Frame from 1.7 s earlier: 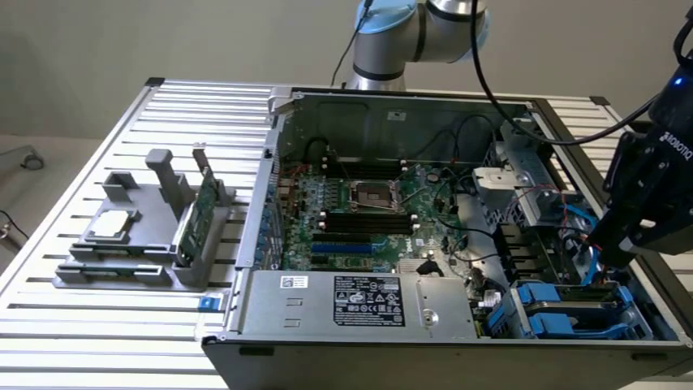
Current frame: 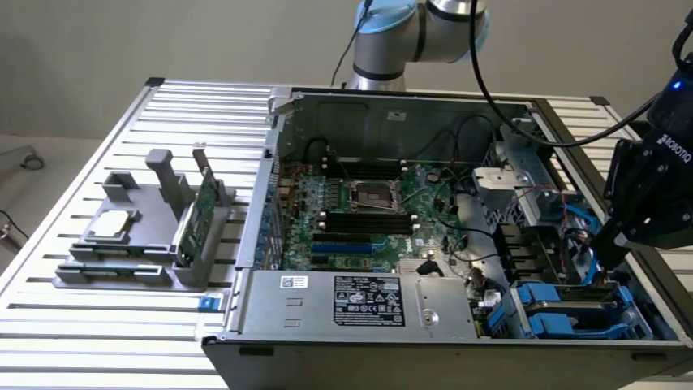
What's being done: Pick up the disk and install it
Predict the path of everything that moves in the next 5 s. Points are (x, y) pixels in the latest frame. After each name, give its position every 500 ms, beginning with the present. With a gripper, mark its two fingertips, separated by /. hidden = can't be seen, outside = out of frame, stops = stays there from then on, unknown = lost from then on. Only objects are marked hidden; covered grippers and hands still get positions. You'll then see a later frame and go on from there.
gripper: (606, 258)/(604, 253) (600, 258)/(597, 253) (594, 257)/(591, 252) (588, 256)/(586, 252) (584, 257)/(582, 253) (582, 261)/(579, 256) (578, 268)/(575, 263) (578, 270)/(575, 265) (580, 274)/(577, 269) (580, 281)/(578, 276) (576, 284)/(573, 278)

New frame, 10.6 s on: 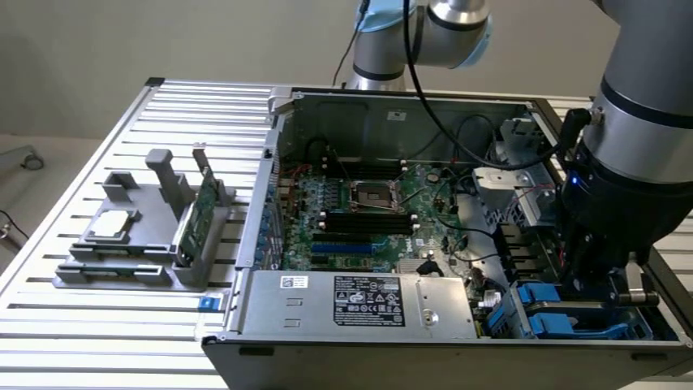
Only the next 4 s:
gripper: (574, 289)/(571, 284) (573, 291)/(571, 285) (573, 292)/(570, 285) (581, 297)/(570, 273) (590, 294)/(576, 264) (586, 292)/(572, 262) (566, 284)/(559, 267) (551, 273)/(551, 273) (550, 273)/(550, 273)

